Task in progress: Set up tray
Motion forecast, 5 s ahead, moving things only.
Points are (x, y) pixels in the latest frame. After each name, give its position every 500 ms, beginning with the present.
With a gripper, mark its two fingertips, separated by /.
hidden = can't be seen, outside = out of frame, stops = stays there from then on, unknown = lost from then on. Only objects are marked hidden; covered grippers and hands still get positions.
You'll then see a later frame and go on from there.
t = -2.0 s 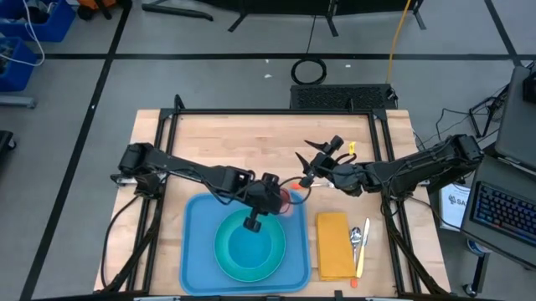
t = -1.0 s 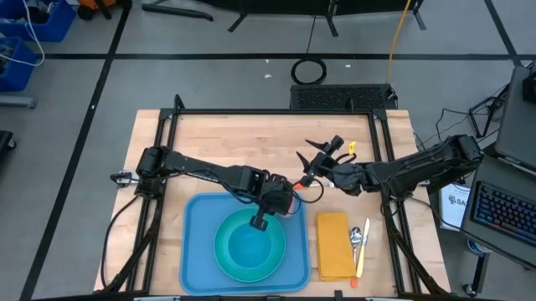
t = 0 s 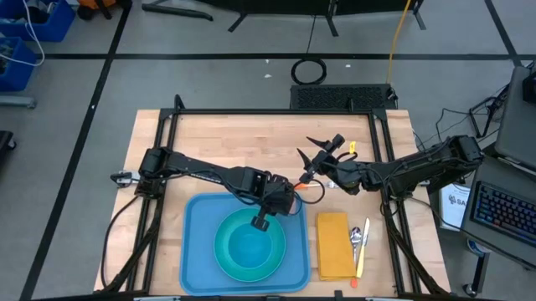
robot's left gripper: (278, 207)/(277, 208) (277, 209)/(277, 210) (278, 209)/(278, 210) (279, 207)/(277, 213) (281, 201)/(278, 209) (281, 197)/(278, 205) (278, 182)/(276, 191) (251, 176)/(250, 186) (209, 172)/(208, 183) (212, 188)/(212, 198) (214, 196)/(215, 206)

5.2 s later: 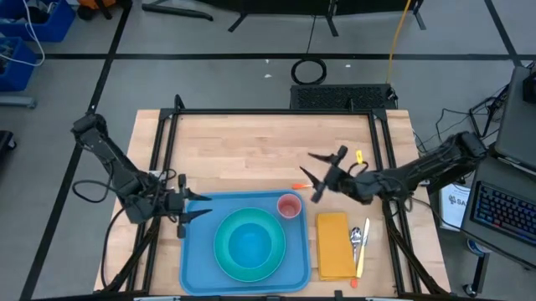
yellow napkin: (335, 246) (335, 246) (335, 246) (335, 246) (335, 246) (335, 246) (335, 244) (333, 238) (332, 234) stops
robot's left gripper: (213, 200)/(213, 210) (212, 198)/(212, 208) (210, 189)/(212, 198) stops
robot's right gripper: (299, 167)/(306, 155) (307, 199)/(312, 186) (307, 232)/(307, 219) (310, 252)/(310, 238) (320, 275)/(321, 262) (326, 287)/(329, 274) (331, 287)/(333, 277) (328, 274)/(329, 265) (328, 262)/(329, 254) stops

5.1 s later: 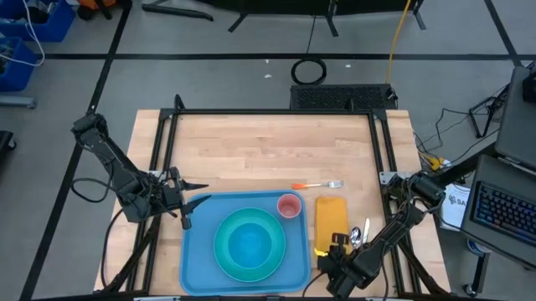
yellow napkin: (332, 230) (332, 230) (330, 228) (328, 223) (325, 215) (321, 206) (314, 198) (309, 190) (295, 179) (265, 176) (257, 191)
robot's right gripper: (329, 264)/(330, 255) (329, 259)/(331, 251) (327, 251)/(327, 251) (322, 246)/(322, 246) (323, 234)/(323, 234) (325, 220)/(325, 220) (323, 206)/(323, 206) (318, 190)/(318, 190) (304, 178)/(304, 178) (279, 176)/(279, 176) (270, 188)/(270, 188)

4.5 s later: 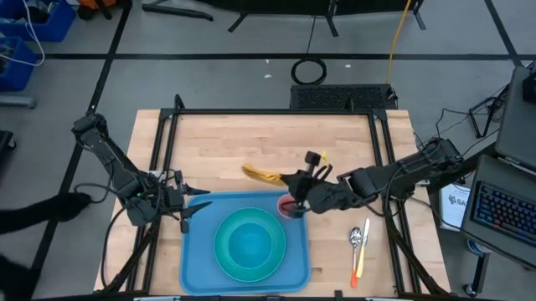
yellow napkin: (265, 176) (257, 191) (253, 195) (250, 192) (248, 193) (245, 197) (243, 201) (235, 205) (226, 209) (218, 212) (213, 217)
robot's left gripper: (211, 192)/(213, 202) (212, 194)/(213, 204) (217, 191)/(218, 205) (221, 187)/(223, 206) (231, 191)/(232, 208) (232, 196)/(232, 202) (229, 208)/(229, 208) (222, 214)/(222, 214) (215, 220)/(215, 221) (207, 228)/(207, 228) (205, 230)/(205, 230)
robot's right gripper: (279, 176)/(279, 176) (270, 188)/(270, 188) (266, 186)/(266, 186) (262, 183)/(262, 183) (259, 185)/(259, 185) (258, 185)/(258, 185) (251, 188)/(251, 188) (242, 182)/(242, 182) (233, 190)/(233, 190) (229, 189)/(229, 189) (218, 196)/(218, 196)

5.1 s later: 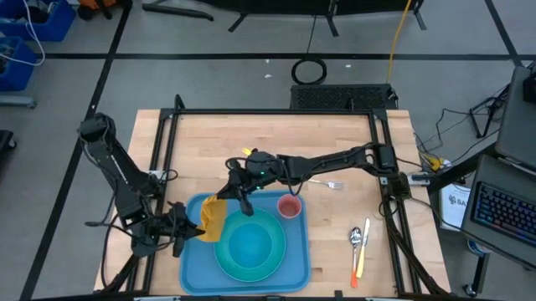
yellow napkin: (212, 218) (210, 225) (207, 229) (202, 237) (201, 240) (203, 239) (204, 236) (204, 235) (204, 232) (204, 228) (205, 227)
robot's left gripper: (205, 232)/(205, 232) (203, 243)/(203, 243) (200, 250)/(200, 251) (197, 256)/(197, 257) (194, 260)/(194, 260) (197, 260)/(197, 260) (199, 261)/(199, 262) (198, 261)/(198, 266) (194, 264)/(192, 270) (191, 262)/(190, 268) (200, 245)/(200, 251)
robot's right gripper: (216, 197)/(216, 197) (213, 203)/(213, 203) (212, 204)/(212, 204) (211, 212)/(211, 212) (210, 211)/(210, 211) (209, 208)/(209, 208) (210, 207)/(210, 207) stops

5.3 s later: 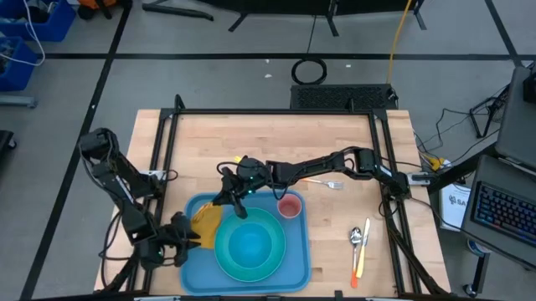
yellow napkin: (205, 226) (207, 224) (208, 221) (209, 225) (208, 234) (208, 234) (207, 237) (206, 241) stops
robot's left gripper: (200, 238)/(201, 244) (200, 234)/(202, 239) (203, 238)/(203, 239) (203, 250)/(203, 250) (206, 262)/(206, 263) (205, 246)/(205, 248) (203, 248)/(203, 249) (204, 258)/(205, 259) (208, 254)/(208, 255) (214, 243)/(214, 245) (210, 251)/(210, 253)
robot's right gripper: (212, 203)/(212, 203) (211, 203)/(211, 203) (211, 202)/(210, 200) (209, 200)/(208, 193) (208, 202)/(206, 194) (212, 224)/(208, 215) (218, 234)/(214, 225) (219, 234)/(214, 225) (222, 232)/(217, 223) (235, 238)/(231, 228) (249, 241)/(247, 232)

